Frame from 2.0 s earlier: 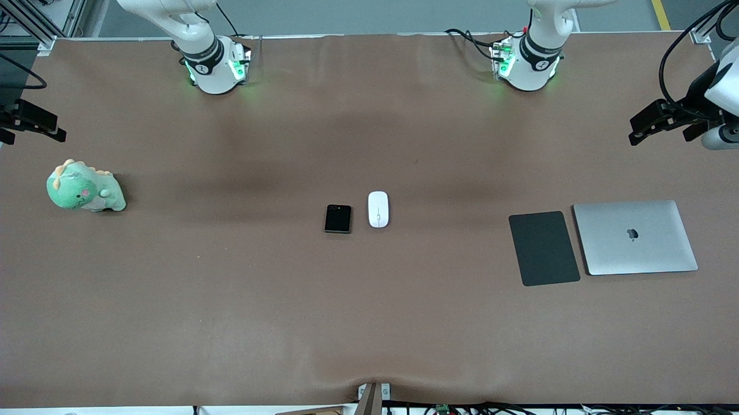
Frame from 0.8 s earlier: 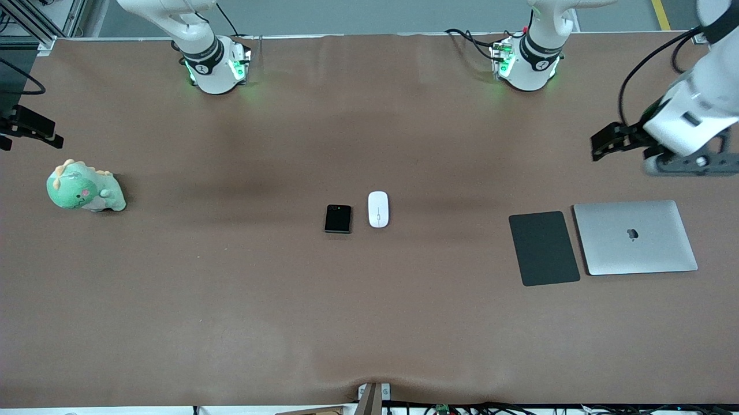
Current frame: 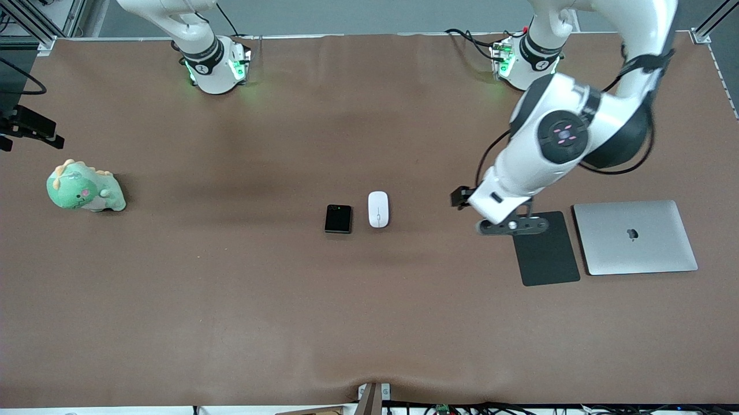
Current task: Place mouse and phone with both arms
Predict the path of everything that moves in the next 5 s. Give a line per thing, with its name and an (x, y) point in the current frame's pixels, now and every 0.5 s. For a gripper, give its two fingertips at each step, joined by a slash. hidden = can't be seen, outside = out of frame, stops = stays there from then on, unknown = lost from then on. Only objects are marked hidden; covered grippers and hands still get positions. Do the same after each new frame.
white computer mouse: (379, 209) (379, 209) (379, 209) hidden hidden hidden hidden hidden (509, 257) (521, 257) (537, 256)
robot's left gripper: (460, 206)/(498, 205) (401, 215)/(435, 213) (375, 214)/(405, 211) (367, 214)/(394, 211) (365, 214)/(391, 212) (368, 214)/(386, 212) (371, 222)/(390, 220) (412, 245)/(432, 241) (485, 263)/(507, 260) (537, 265)/(558, 262) (541, 263)/(560, 260)
robot's right gripper: (13, 147)/(62, 144) (13, 147)/(61, 145) (14, 151)/(62, 148) (21, 157)/(68, 155) (28, 164)/(74, 162) (55, 186)/(97, 184) (76, 202)/(118, 198) (137, 216)/(177, 207) (195, 219)/(232, 212) (247, 219)/(282, 216) (289, 222)/(322, 222)

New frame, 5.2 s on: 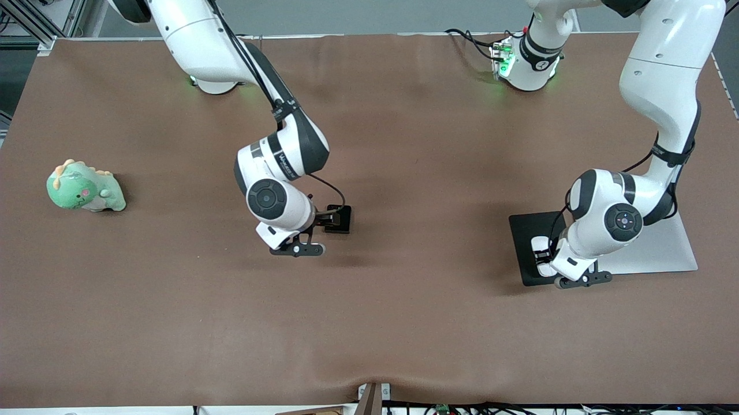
small black phone: (338, 219) (338, 219) (338, 219) (338, 219) (338, 220) (332, 225) (303, 233) (255, 231) (208, 224) (186, 216) (178, 208)
robot's left gripper: (536, 262)/(555, 259) (541, 263)/(560, 260) (539, 260)/(557, 258) (537, 258)/(556, 256) (534, 261)/(564, 258) (563, 267)/(598, 262) (604, 253)/(645, 245) (623, 211)/(668, 201) (627, 173)/(676, 165) (628, 148)/(680, 144) (625, 138)/(677, 135)
robot's right gripper: (300, 222)/(331, 222) (314, 225)/(344, 225) (317, 224)/(346, 225) (324, 219)/(353, 220) (327, 217)/(353, 219) (323, 223)/(347, 225) (293, 229)/(317, 233) (242, 230)/(268, 233) (192, 221)/(217, 222) (166, 217)/(191, 218) (159, 209)/(183, 209)

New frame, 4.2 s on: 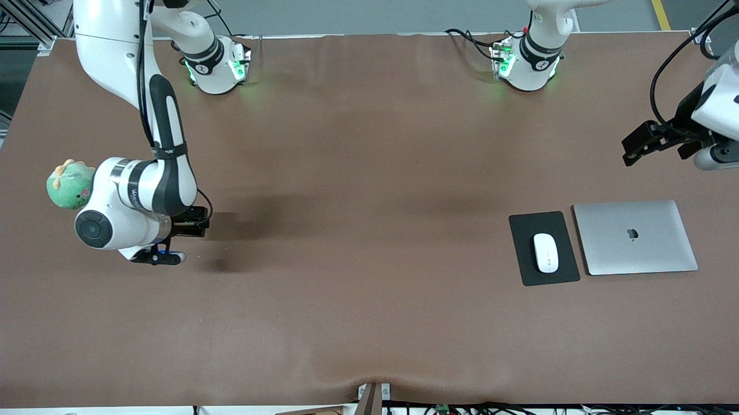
small black phone: (192, 221) (183, 213) (175, 205) stops
robot's left gripper: (628, 162)/(678, 155) (628, 143)/(679, 140) (625, 135)/(676, 133) (624, 135)/(676, 133) (621, 135)/(672, 133) (618, 135)/(669, 133) (618, 135)/(669, 133) (620, 132)/(672, 131) (620, 130)/(672, 129) (632, 134)/(683, 131) (642, 135)/(693, 130)
robot's right gripper: (180, 220)/(205, 221) (160, 216)/(185, 217) (160, 204)/(183, 204) (162, 197)/(185, 198) (157, 206)/(186, 205) (150, 220)/(180, 217) (135, 235)/(168, 231) (105, 245)/(141, 241) (49, 250)/(88, 246) (20, 241)/(64, 236) outside/(43, 204)

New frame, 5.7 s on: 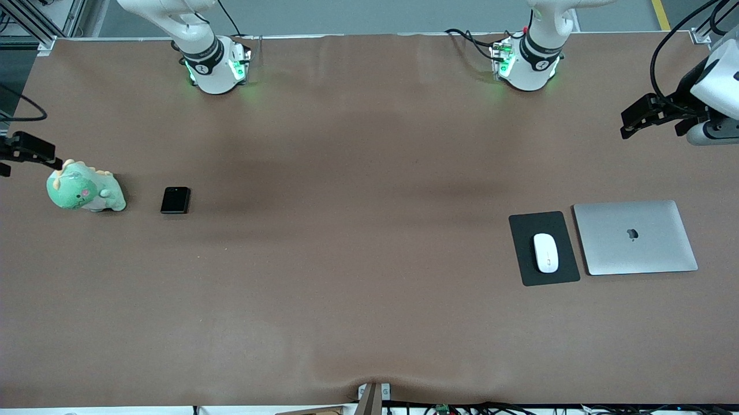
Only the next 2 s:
robot's right gripper: (11, 172)/(60, 166) (21, 157)/(69, 151) stops

